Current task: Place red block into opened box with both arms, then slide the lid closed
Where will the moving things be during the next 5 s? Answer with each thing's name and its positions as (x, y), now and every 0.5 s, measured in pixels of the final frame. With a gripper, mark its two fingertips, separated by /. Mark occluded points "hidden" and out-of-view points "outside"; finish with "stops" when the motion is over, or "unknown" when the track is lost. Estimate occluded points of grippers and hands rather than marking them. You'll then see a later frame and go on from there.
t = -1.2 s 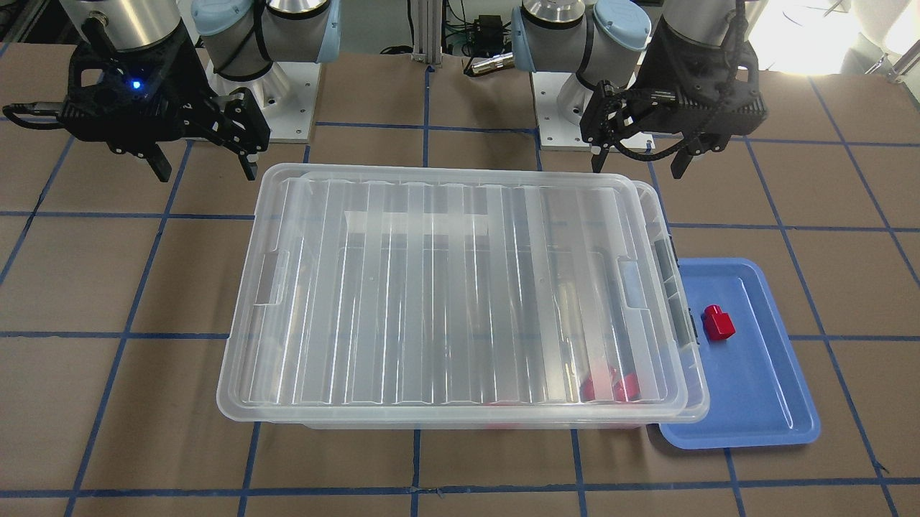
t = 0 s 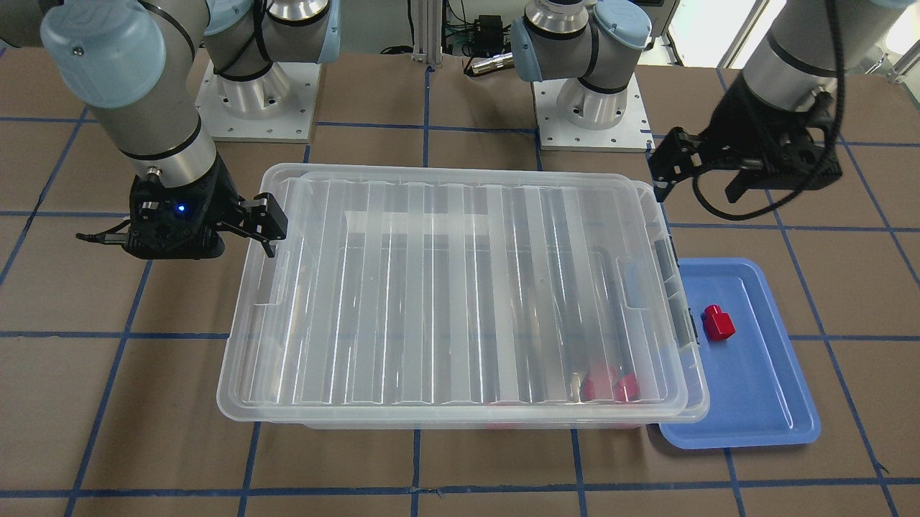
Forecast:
clear plastic lid: (451, 290) (443, 290) (434, 290) (407, 289) (364, 289) (320, 289) (306, 288) (300, 288) stops
red block: (717, 323) (717, 323) (717, 323) (717, 323) (718, 325) (720, 327) (734, 313) (751, 293) (742, 281) (669, 283) (596, 285)
robot's left gripper: (724, 197)/(658, 196) (792, 256)/(737, 256) (787, 294)/(738, 293) (751, 314)/(706, 314) (730, 321)/(688, 321) (732, 326)/(694, 327) (723, 328)/(707, 329) (757, 314)/(740, 314) (738, 274)/(716, 273) (626, 273)/(604, 270) (593, 287)/(574, 284)
robot's right gripper: (269, 252)/(202, 253) (273, 275)/(209, 277) (250, 278)/(185, 280) (217, 279)/(148, 280) (167, 282)/(95, 280) (123, 282)/(51, 276) (106, 279)/(34, 273) (104, 275)/(30, 269) (110, 218)/(30, 215) (209, 185)/(133, 183) (254, 189)/(179, 187)

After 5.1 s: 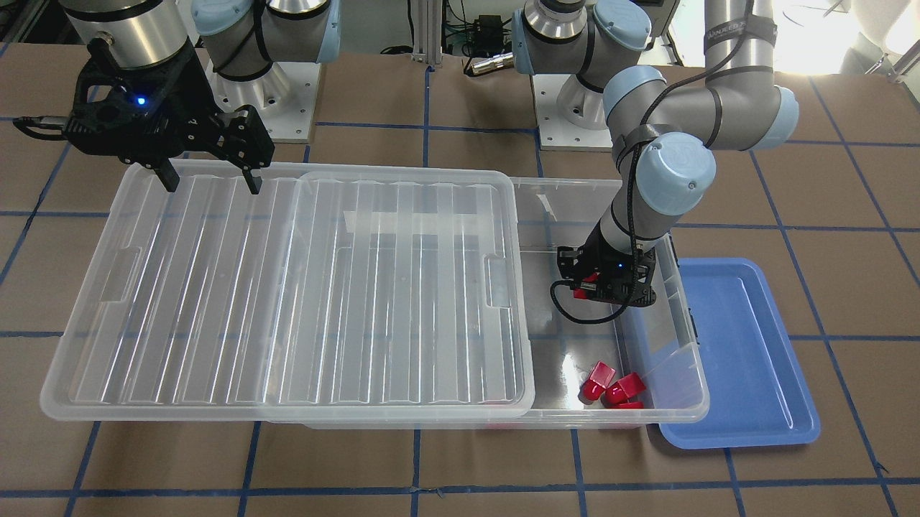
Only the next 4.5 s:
clear plastic lid: (296, 287) (296, 287) (296, 287) (296, 287) (300, 287) (327, 288) (354, 289) (382, 290) (411, 290) (441, 290)
robot's left gripper: (591, 287)/(572, 285) (581, 287)/(563, 285) (587, 289)/(560, 288) (621, 276)/(567, 274) (660, 215)/(595, 213) (677, 188)/(608, 186) (680, 184)/(610, 183) (684, 179)/(612, 175) stops
robot's right gripper: (254, 190)/(179, 187) (255, 190)/(180, 187) (249, 192)/(174, 189) (114, 205)/(35, 203) (35, 233)/outside (69, 256)/(2, 262) (110, 264)/(48, 266) (177, 272)/(116, 271) (228, 271)/(168, 268) (232, 270)/(170, 266)

